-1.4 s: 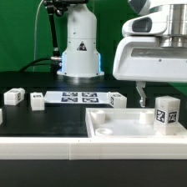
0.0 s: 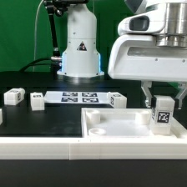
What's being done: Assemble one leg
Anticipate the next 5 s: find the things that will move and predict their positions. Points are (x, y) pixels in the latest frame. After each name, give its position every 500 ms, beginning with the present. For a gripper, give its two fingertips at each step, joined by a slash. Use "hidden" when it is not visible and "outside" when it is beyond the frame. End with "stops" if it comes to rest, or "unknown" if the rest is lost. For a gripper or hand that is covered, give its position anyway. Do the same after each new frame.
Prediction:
white table leg with tags: (162, 115) (163, 116) (164, 116) (164, 116) (165, 116) (166, 116) (166, 116) (166, 116) (165, 116) (161, 116) (156, 115)
white square tabletop: (130, 125) (132, 125) (134, 125) (135, 125) (135, 125) (135, 125) (135, 125) (135, 125) (135, 125) (133, 124) (131, 124)
gripper: (155, 107)/(172, 108) (157, 107)/(172, 109) (159, 107)/(171, 109) (149, 106)/(181, 110) (150, 106)/outside (154, 107)/outside (161, 107)/(182, 107) (163, 107)/(178, 107) (159, 108)/(177, 108) (152, 107)/(169, 109) (142, 106)/(170, 110)

